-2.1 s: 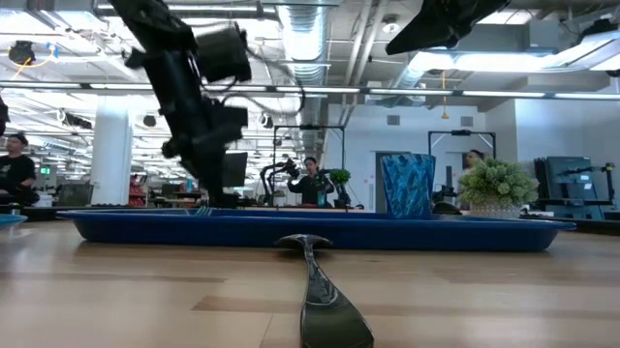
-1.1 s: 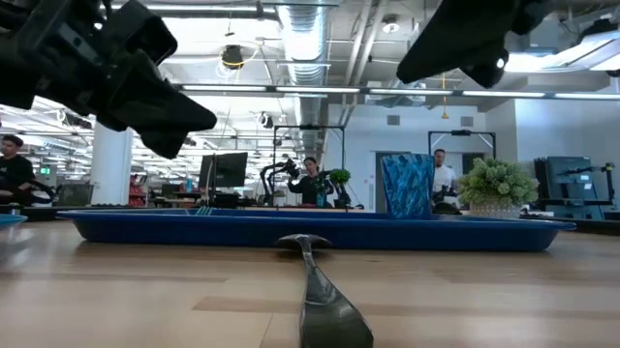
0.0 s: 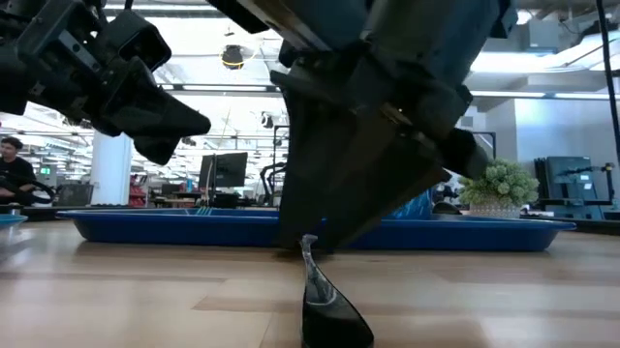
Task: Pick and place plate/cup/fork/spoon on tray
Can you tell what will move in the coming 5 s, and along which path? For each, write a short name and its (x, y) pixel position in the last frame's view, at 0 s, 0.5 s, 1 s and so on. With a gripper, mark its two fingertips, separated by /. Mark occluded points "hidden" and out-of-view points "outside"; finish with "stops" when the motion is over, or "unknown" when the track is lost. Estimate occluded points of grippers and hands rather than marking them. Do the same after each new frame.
metal spoon: (324, 295) (373, 279) (396, 274) (383, 168) (366, 63) hidden hidden hidden hidden hidden hidden
robot's left gripper: (208, 126)/(208, 126) (212, 124)/(212, 124) (212, 124)/(212, 124) (212, 124)/(212, 124) (211, 106)/(211, 106) outside outside outside outside outside outside
robot's right gripper: (288, 241)/(331, 250) (311, 257)/(324, 258) (323, 263)/(328, 263) (319, 109)/(320, 110) (322, 21)/(322, 21) outside outside outside outside outside outside

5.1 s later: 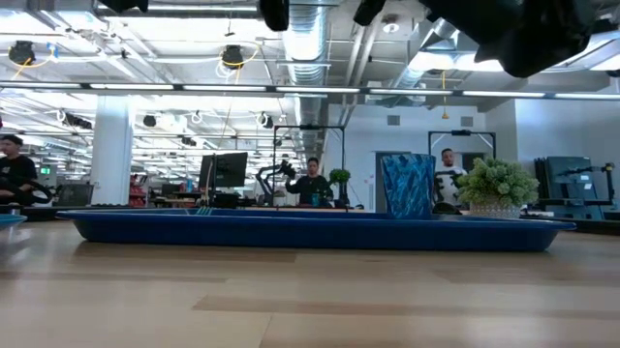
metal spoon: hidden hidden hidden hidden (351, 41) (339, 56) (361, 44) (365, 34) (342, 28) (306, 50) (293, 62)
robot's left gripper: outside outside outside outside (333, 22)/(333, 22) (328, 36)/(328, 36) (314, 45)/(314, 45) outside outside (285, 10)/outside (283, 3)/outside
robot's right gripper: outside outside outside outside (302, 27)/(302, 34) (302, 44)/(302, 52) (313, 29)/(313, 29) outside outside (289, 9)/(289, 9) (271, 14)/(271, 14)

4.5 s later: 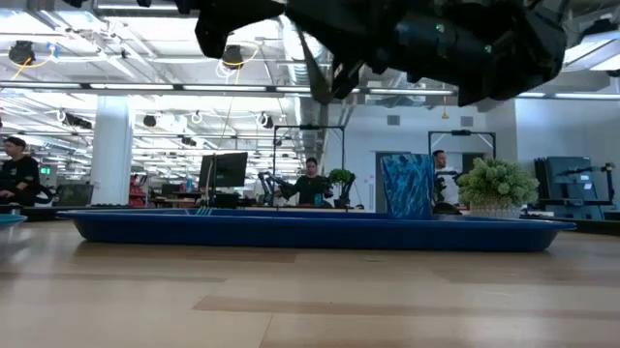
metal spoon: (306, 50) (293, 62) (284, 64) (284, 49) (283, 34) (288, 48) (279, 63) hidden hidden hidden hidden
robot's left gripper: (285, 10)/outside (283, 3)/outside outside outside outside outside outside outside outside outside outside
robot's right gripper: (289, 9)/(289, 9) (271, 14)/(271, 14) (293, 45)/(287, 69) outside/(276, 26) (266, 9)/(261, 17) (263, 28)/(263, 30) (270, 108)/(271, 109) outside outside outside outside

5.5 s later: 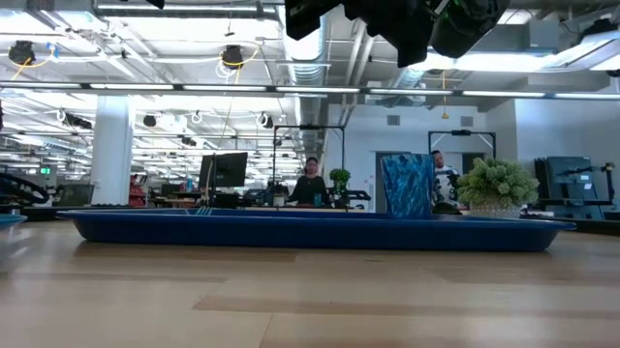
metal spoon: hidden hidden hidden (230, 20) (225, 82) (219, 143) (214, 194) (211, 198) (207, 199) (206, 199) (210, 204)
robot's left gripper: outside outside outside outside (234, 71)/(234, 71) (240, 163)/(240, 163) (228, 200)/(229, 200) (216, 204)/(218, 204) (209, 206)/(209, 206) (206, 207)/(206, 207) (212, 210)/(213, 210)
robot's right gripper: outside outside outside (290, 59)/(289, 60) (337, 122)/(337, 122) (369, 104)/(369, 104) (373, 95)/(372, 95) stops

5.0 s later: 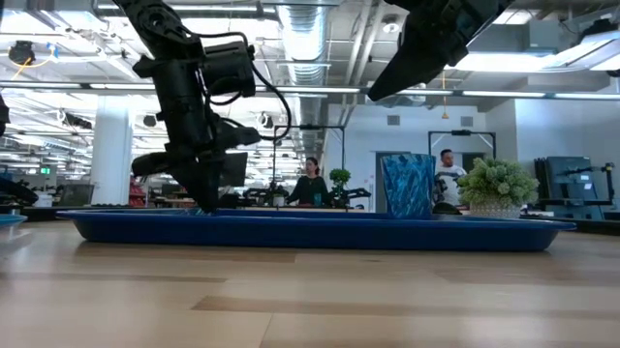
metal spoon: (210, 204) (216, 208) (222, 212) stops
robot's left gripper: (212, 210)/(213, 210) (221, 221)/(223, 221) (216, 221)/(224, 220) (229, 198)/(233, 199) (228, 213)/(228, 213) (234, 214)/(234, 214) (247, 216)/(247, 216) (250, 219)/(250, 219) (249, 217)/(249, 217) (251, 209)/(251, 209) (250, 153)/(250, 153)
robot's right gripper: (372, 95)/(372, 95) (372, 94)/(372, 95) (372, 94)/(372, 95) (372, 94)/(372, 94) (372, 94)/(372, 94) (372, 94)/(372, 94) (371, 94)/(371, 94) (370, 92)/(370, 92) (370, 92)/(370, 92) (370, 92)/(370, 92) (359, 64)/(359, 65)

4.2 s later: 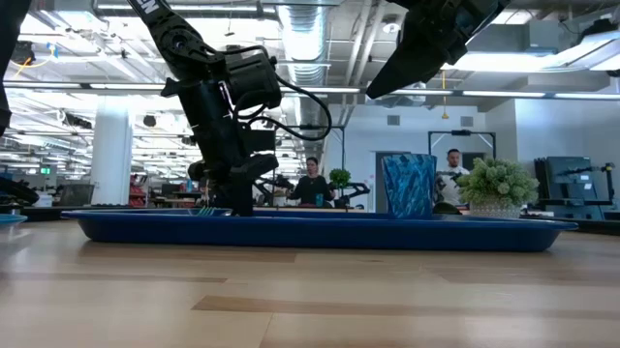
light blue plate: (8, 221) (8, 221) (8, 221) (8, 221) (8, 221) (8, 221) hidden (44, 19) (111, 102) (131, 43) (143, 83)
robot's left gripper: (249, 217)/(249, 217) (257, 185)/(257, 185) (202, 126)/(202, 126) outside outside outside outside outside (55, 78)/(55, 78) (80, 65)/(80, 65) (111, 69)/(106, 59)
robot's right gripper: (370, 92)/(370, 92) (368, 89)/(368, 89) (356, 54)/(356, 55) (383, 60)/(382, 60) (370, 76)/(370, 77) (376, 83)/(376, 83) (376, 82)/(376, 83) (358, 39)/(357, 43) outside/(327, 40) outside/(313, 42) (308, 29)/(309, 34)

